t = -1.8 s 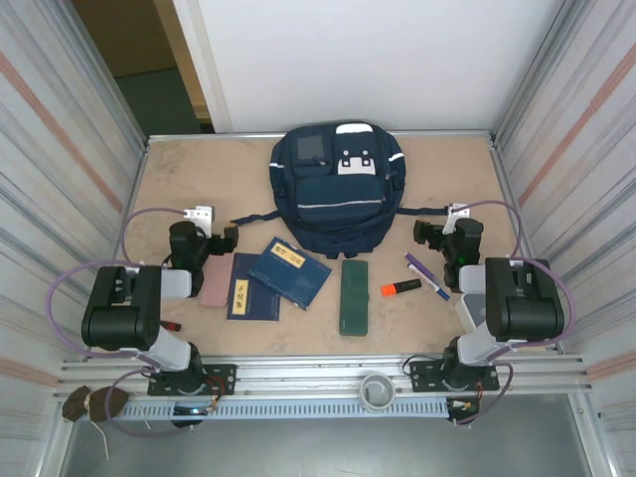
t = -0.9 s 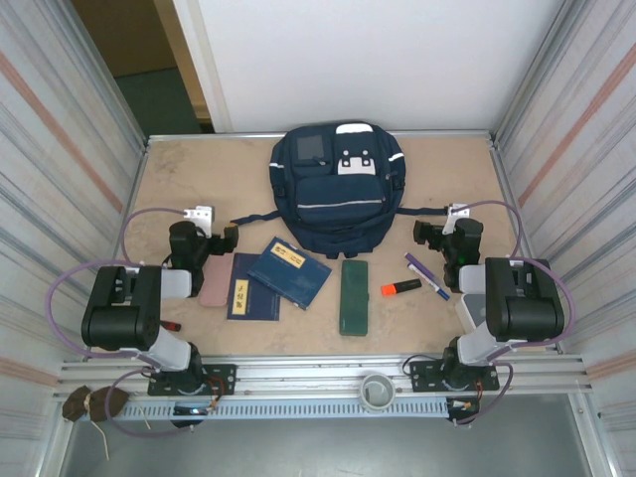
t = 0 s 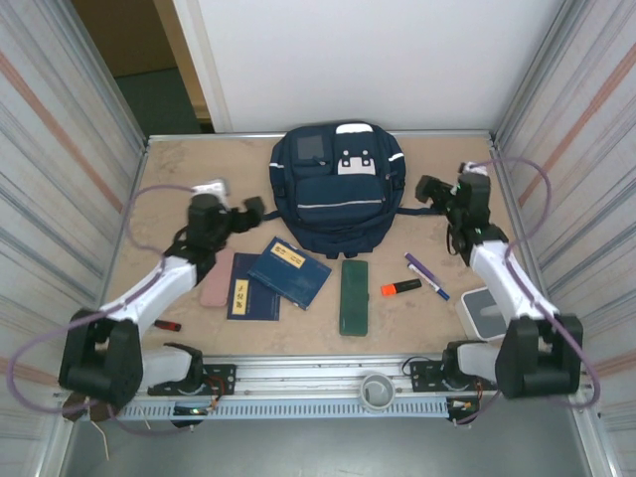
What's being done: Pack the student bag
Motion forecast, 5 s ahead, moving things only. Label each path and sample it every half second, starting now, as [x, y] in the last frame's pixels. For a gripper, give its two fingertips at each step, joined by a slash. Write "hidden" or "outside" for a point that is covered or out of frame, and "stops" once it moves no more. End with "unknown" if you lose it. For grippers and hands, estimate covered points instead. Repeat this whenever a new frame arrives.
navy blue backpack: [338, 188] [338, 188] [330, 189] [322, 190] [315, 191] [317, 191] [318, 191] [325, 186] stops
robot's left gripper: [227, 208]/[257, 201] [288, 234]/[314, 228] [313, 229]/[316, 228] [297, 202]/[297, 202] [253, 160]/[263, 156] [236, 218]/[256, 209] [270, 230]/[282, 225] [273, 199]/[280, 197] [272, 227]/[291, 229] [301, 240]/[317, 249] [313, 221]/[323, 226]
robot's right gripper: [428, 182]/[460, 194] [390, 198]/[405, 210] [391, 203]/[391, 203] [380, 207]/[380, 208] [316, 214]/[327, 217] [372, 219]/[393, 233] [370, 217]/[374, 220] [375, 210]/[375, 210] [365, 210]/[365, 210] [359, 200]/[359, 200] [358, 201]/[358, 201]

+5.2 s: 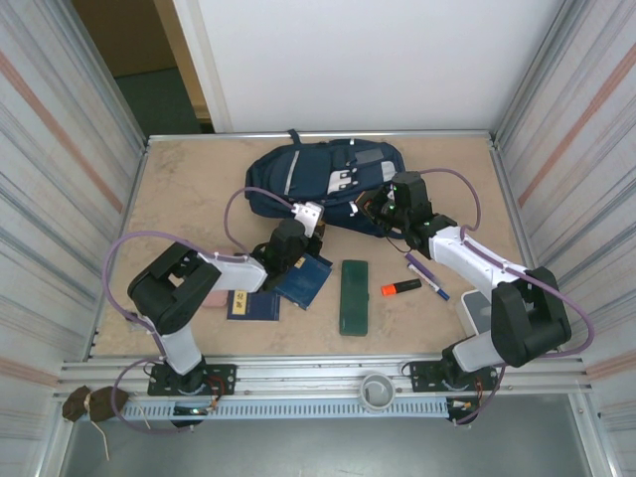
navy blue backpack: [327, 184] [333, 185] [335, 182] [339, 179] [341, 180] [345, 181] [346, 181] [350, 184] [351, 186] [349, 189] [348, 193]
robot's left gripper: [317, 220]/[322, 222] [302, 222]/[303, 222] [293, 231]/[294, 231] [325, 222]/[326, 222] [330, 229]/[331, 229] [321, 234]/[321, 234] [304, 224]/[305, 225] [337, 229]/[337, 230] [331, 235]/[332, 236] [310, 226]/[311, 227] [350, 232]/[350, 232]
robot's right gripper: [358, 200]/[358, 201] [374, 204]/[374, 204] [386, 199]/[387, 200] [395, 186]/[411, 204] [357, 210]/[372, 228] [365, 215]/[365, 216] [373, 197]/[377, 202] [373, 204]/[388, 222] [372, 218]/[373, 218] [385, 205]/[386, 206] [397, 188]/[417, 205]

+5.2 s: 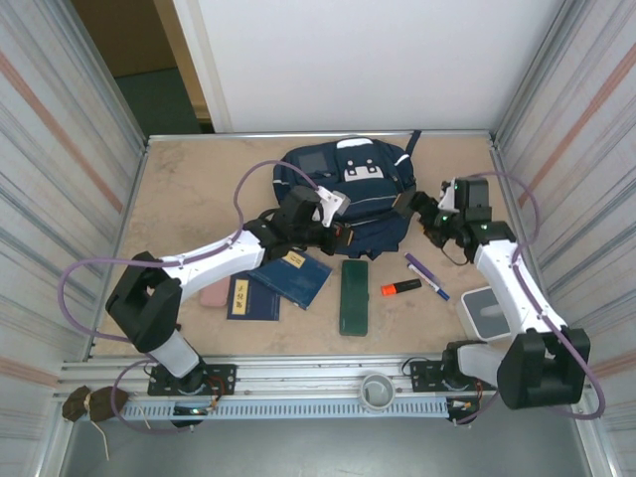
navy blue backpack: [348, 195] [346, 195] [344, 195] [343, 194] [343, 193] [343, 192] [344, 191] [336, 195] [331, 197] stops
robot's left gripper: [351, 235]/[352, 235] [356, 241]/[357, 241] [350, 245]/[351, 245] [318, 236]/[319, 236] [350, 238]/[350, 238] [352, 241]/[352, 241] [302, 234]/[303, 234] [261, 218]/[280, 219] [303, 213]/[325, 224] [342, 219]/[359, 238] [345, 215]/[363, 232]
robot's right gripper: [396, 206]/[418, 226] [380, 214]/[396, 230] [395, 218]/[395, 218] [400, 201]/[400, 201] [404, 210]/[427, 229] [393, 225]/[399, 232] [403, 220]/[405, 222] [368, 228]/[377, 234] [382, 231]/[393, 236] [385, 238]/[389, 240] [385, 239]/[388, 241]

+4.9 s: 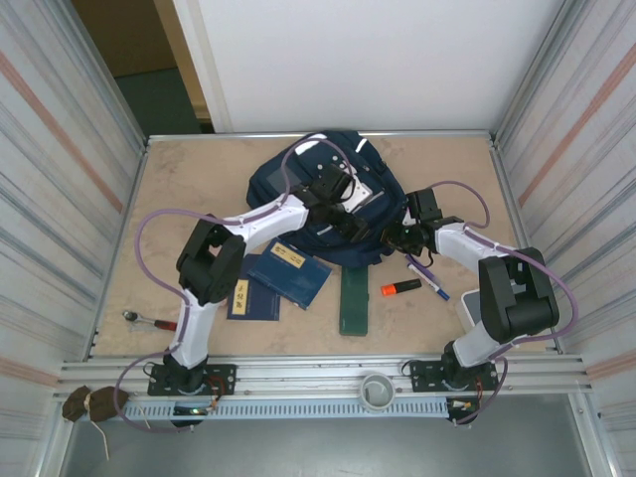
navy blue backpack: [329, 198] [329, 198] [322, 197] [318, 199] [317, 196] [317, 193] stops
blue book with yellow label: [289, 272] [289, 272] [289, 272] [289, 272] [289, 272] [289, 272] [287, 274] [282, 276] [278, 277] [276, 277] [274, 273]
robot's left gripper: [345, 213]/[362, 230] [352, 221]/[355, 224] [329, 175]/[329, 176] [316, 170]/[317, 170] [318, 168]/[318, 168] [315, 177]/[324, 180] [255, 255]/[274, 251] [255, 276]/[272, 271] [253, 282]/[269, 277] [256, 291]/[269, 286] [259, 289]/[267, 285]
robot's right gripper: [385, 239]/[388, 241] [384, 239]/[388, 241] [374, 231]/[384, 235] [369, 235]/[394, 237] [338, 284]/[373, 275] [304, 285]/[331, 271] [306, 278]/[324, 271] [292, 292]/[308, 286] [296, 276]/[318, 270] [289, 280]/[303, 278] [294, 279]/[299, 279]

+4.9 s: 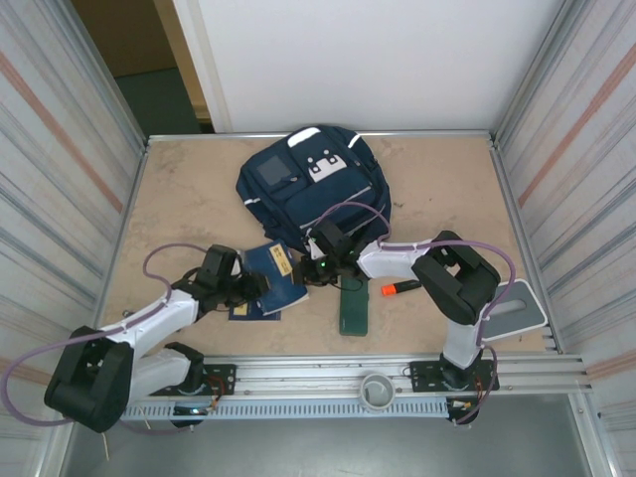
blue book with yellow label: [273, 276] [275, 258] [288, 217] [297, 203] [339, 191] [382, 190] [406, 197] [398, 209] [357, 197] [316, 185] hidden
robot's left gripper: [258, 291]/[268, 286] [263, 272]/[264, 271] [272, 230]/[272, 229] [280, 216]/[280, 216] [296, 211]/[302, 209] [327, 205]/[343, 217] [333, 214]/[342, 224] [325, 180]/[326, 181] [322, 171]/[323, 171] [319, 164]/[320, 164] [310, 171]/[322, 173]
robot's right gripper: [294, 280]/[298, 280] [294, 276]/[310, 277] [304, 223]/[322, 230] [313, 207]/[319, 212] [344, 199]/[345, 201] [415, 192]/[417, 194] [418, 202]/[419, 203] [413, 217]/[415, 218] [364, 201]/[366, 203] [324, 179]/[332, 187] [360, 196]/[376, 203]

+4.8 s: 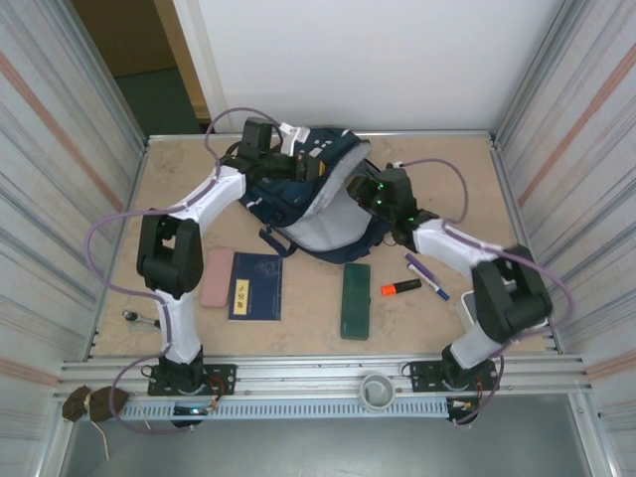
dark navy book with yellow label: [256, 287] [256, 287] [256, 287] [256, 287] [268, 282] [275, 280] [274, 281] [274, 269] [296, 245] [333, 218] [400, 198]
robot's left gripper: [320, 169]/[324, 169] [256, 221]/[274, 221] [232, 302]/[252, 298] [227, 315]/[249, 310] [257, 303]/[275, 299] [254, 298]/[271, 294] [260, 297]/[265, 295] [262, 290]/[263, 290] [268, 269]/[268, 269] [279, 245]/[286, 242] [319, 203]/[336, 213]
robot's right gripper: [352, 184]/[363, 193] [308, 250]/[328, 250] [273, 285]/[294, 281] [277, 277]/[298, 274] [289, 276]/[310, 275] [286, 278]/[303, 276] [288, 281]/[300, 280] [294, 277]/[313, 277] [295, 240]/[307, 246] [326, 224]/[327, 225] [436, 188]/[437, 190]

